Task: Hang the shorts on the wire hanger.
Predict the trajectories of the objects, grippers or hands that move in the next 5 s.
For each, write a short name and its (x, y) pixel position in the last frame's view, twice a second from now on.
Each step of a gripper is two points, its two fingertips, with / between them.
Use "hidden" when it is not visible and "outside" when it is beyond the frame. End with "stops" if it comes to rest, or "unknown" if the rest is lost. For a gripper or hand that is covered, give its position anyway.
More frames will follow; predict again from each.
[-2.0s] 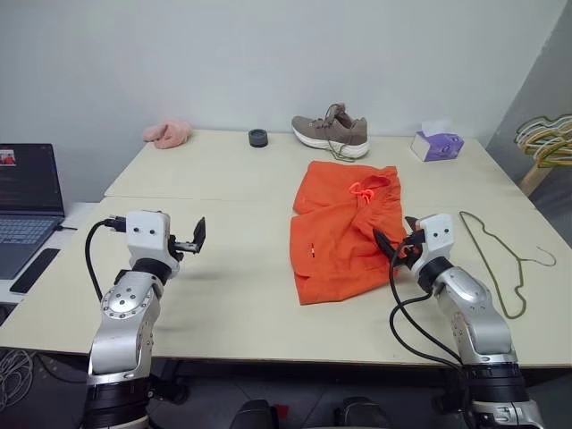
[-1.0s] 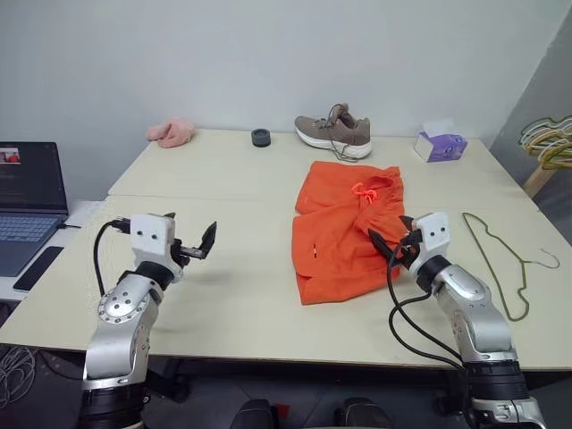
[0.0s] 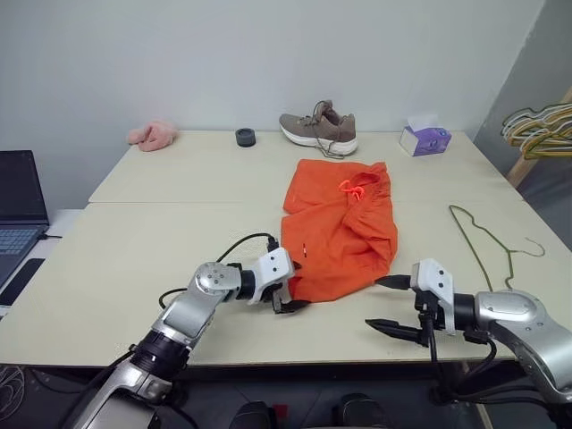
orange shorts: (339, 229) (338, 227) (322, 220) (313, 231) (312, 236) (308, 240) (305, 241) (303, 241) (314, 243) stops
olive green wire hanger: (492, 255) (491, 253) (484, 249) (490, 252) (488, 251) (487, 251) (485, 250) (481, 249) (477, 244) stops
left gripper: (301, 266)/(312, 302) (310, 273)/(315, 290) (264, 265)/(265, 267) (258, 286)/(260, 289) (265, 287)/(270, 294) (254, 269)/(271, 292) (243, 254)/(260, 273) (250, 255)/(267, 276) (254, 256)/(271, 279) (263, 271)/(277, 297) (280, 297)/(289, 328)
right gripper: (365, 321)/(374, 282) (374, 319)/(384, 277) (384, 290)/(388, 249) (349, 265)/(357, 223) (317, 254)/(335, 218) (308, 249)/(329, 217) (301, 249)/(321, 225) (320, 234)/(327, 224) (376, 232)/(380, 228) (364, 231)/(398, 221) (368, 244)/(397, 223)

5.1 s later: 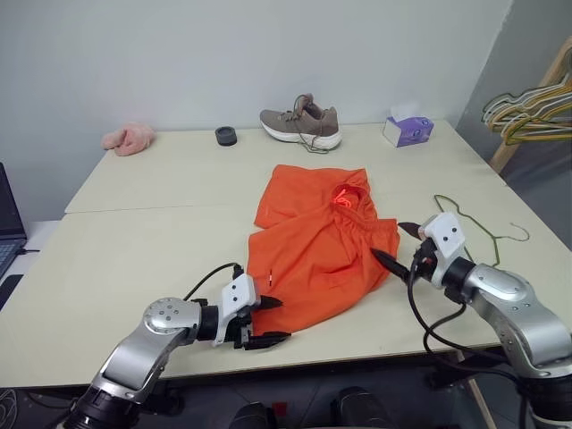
orange shorts: (316, 246) (316, 243) (312, 237) (307, 231) (313, 246) (318, 261) (323, 275) (327, 290) (326, 302) (321, 302) (317, 302)
left gripper: (283, 303)/(291, 334) (279, 302)/(283, 322) (263, 299)/(265, 302) (256, 291)/(257, 294) (247, 313)/(248, 316) (238, 334)/(240, 337) (233, 353)/(235, 359) (244, 361)/(249, 382) (258, 322)/(262, 364) (261, 281)/(266, 320) (263, 267)/(270, 305)
right gripper: (370, 248)/(397, 223) (375, 285)/(382, 244) (382, 265)/(370, 237) (367, 218)/(366, 215) (380, 251)/(378, 248) (392, 284)/(390, 281) (405, 313)/(403, 310) (416, 329)/(414, 324) (415, 321)/(405, 273) (402, 221)/(428, 208) (391, 228)/(405, 222)

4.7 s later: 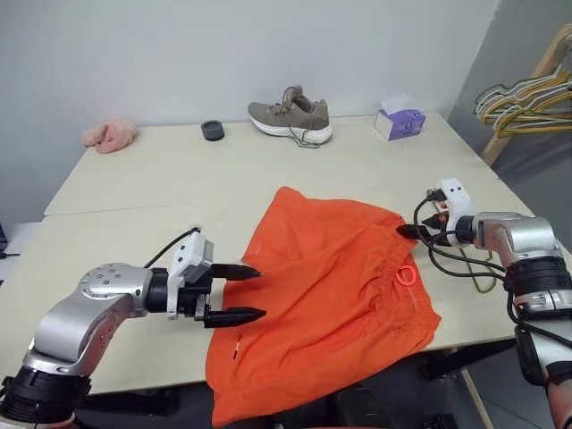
orange shorts: (318, 302) (316, 301) (312, 295) (313, 295) (311, 295) (309, 296) stops
olive green wire hanger: (471, 240) (468, 239) (466, 239) (467, 239) (464, 238) (459, 237) (458, 241) (437, 202) (379, 191) (334, 199) (322, 204)
left gripper: (262, 273)/(267, 313) (265, 262)/(272, 299) (264, 258)/(273, 294) (269, 253)/(280, 287) (283, 244)/(294, 279) (296, 239)/(307, 276) (299, 238)/(309, 275) (269, 199)/(289, 226) (263, 197)/(282, 221) (272, 220)/(284, 246) (275, 240)/(281, 255)
right gripper: (396, 230)/(421, 222) (387, 226)/(395, 223) (374, 211)/(378, 207) (389, 210)/(408, 198) (434, 224)/(459, 221) (463, 238)/(478, 240) (465, 245)/(469, 244) (456, 205)/(459, 202) (406, 186)/(407, 182) (361, 186)/(361, 183) (347, 192)/(348, 187)

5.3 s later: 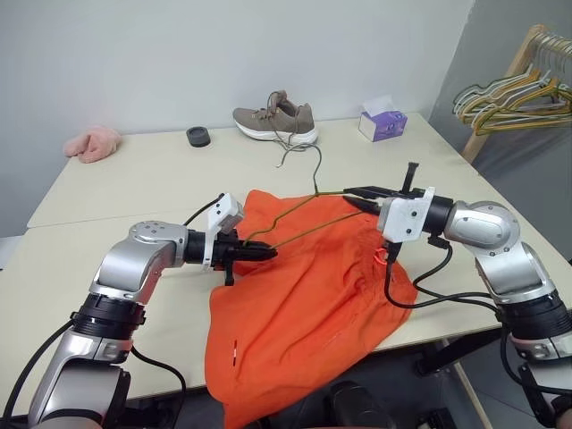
orange shorts: (306, 296) (306, 296) (306, 296) (306, 296) (306, 296) (304, 296) (296, 297) (293, 297) (297, 295) (305, 289) (302, 286)
olive green wire hanger: (318, 207) (318, 219) (321, 240) (325, 251) (357, 247) (423, 244) (437, 256) (423, 255) (410, 250) (389, 228) (370, 214)
left gripper: (276, 250)/(278, 254) (274, 259)/(276, 263) (271, 269)/(273, 274) (273, 267)/(276, 277) (271, 245)/(278, 266) (262, 226)/(273, 251) (271, 225)/(281, 255) (264, 216)/(277, 248) (250, 211)/(266, 240) (248, 208)/(265, 237) (242, 197)/(262, 224)
right gripper: (342, 197)/(343, 190) (348, 233)/(349, 218) (360, 261)/(361, 249) (368, 277)/(370, 271) (395, 285)/(397, 281) (446, 299)/(448, 297) (457, 315)/(458, 312) (440, 309)/(442, 307) (420, 298)/(422, 296) (390, 272)/(391, 270) (383, 260)/(385, 257)

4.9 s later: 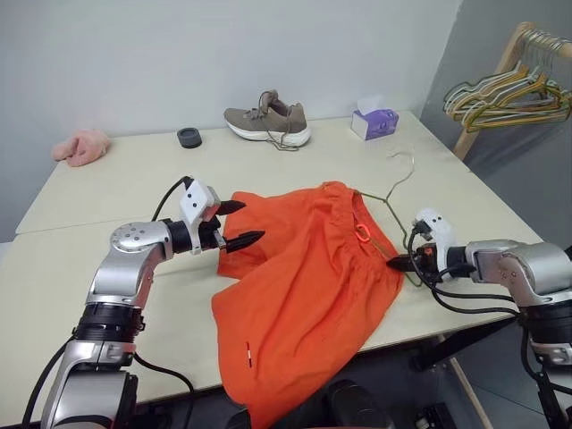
orange shorts: (305, 286) (293, 287) (290, 298) (287, 303) (286, 305) (285, 305) (283, 303) (280, 302) (283, 300) (286, 302) (286, 306)
olive green wire hanger: (377, 217) (345, 209) (324, 229) (312, 232) (306, 235) (305, 230) (298, 219) (291, 207) (285, 207) (279, 214) (283, 219)
left gripper: (247, 205)/(265, 232) (233, 177)/(252, 204) (249, 195)/(255, 234) (256, 219)/(259, 255) (252, 244)/(254, 248) (253, 245)/(255, 249) (249, 243)/(251, 247) (246, 241)/(247, 244) (241, 245)/(242, 249) (233, 251)/(235, 255) (235, 257)/(237, 261)
right gripper: (386, 264)/(388, 261) (373, 249)/(375, 246) (364, 253)/(366, 251) (354, 252)/(356, 248) (357, 253)/(359, 242) (385, 254)/(387, 223) (369, 250)/(370, 232) (353, 247)/(354, 241) (359, 244)/(361, 241) (368, 246)/(370, 242) (367, 249)/(369, 246)

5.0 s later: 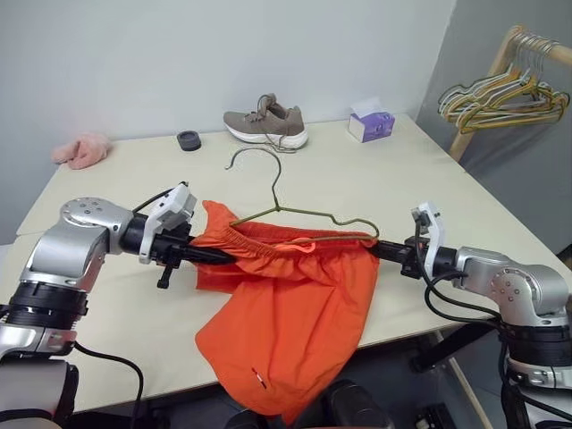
orange shorts: (286, 306) (286, 306) (287, 306) (287, 305) (294, 308) (296, 309) (297, 309) (306, 307) (318, 304) (371, 290) (479, 261)
olive green wire hanger: (283, 219) (271, 225) (272, 236) (290, 248) (300, 255) (304, 255) (309, 253) (322, 245) (341, 237) (440, 228) hidden
left gripper: (235, 257)/(237, 261) (223, 259)/(225, 263) (224, 262)/(226, 265) (240, 268)/(242, 272) (251, 273)/(253, 276) (254, 273)/(256, 276) (260, 271)/(262, 274) (251, 237)/(256, 263) (241, 229)/(252, 259) (292, 215)/(300, 248) (338, 205)/(349, 242)
right gripper: (367, 249)/(369, 246) (367, 251)/(369, 248) (364, 251)/(366, 249) (347, 252)/(349, 249) (364, 283)/(374, 246) (349, 287)/(365, 249) (351, 273)/(356, 266) (360, 272)/(363, 267) (377, 271)/(380, 267) (444, 277)/(446, 274) outside

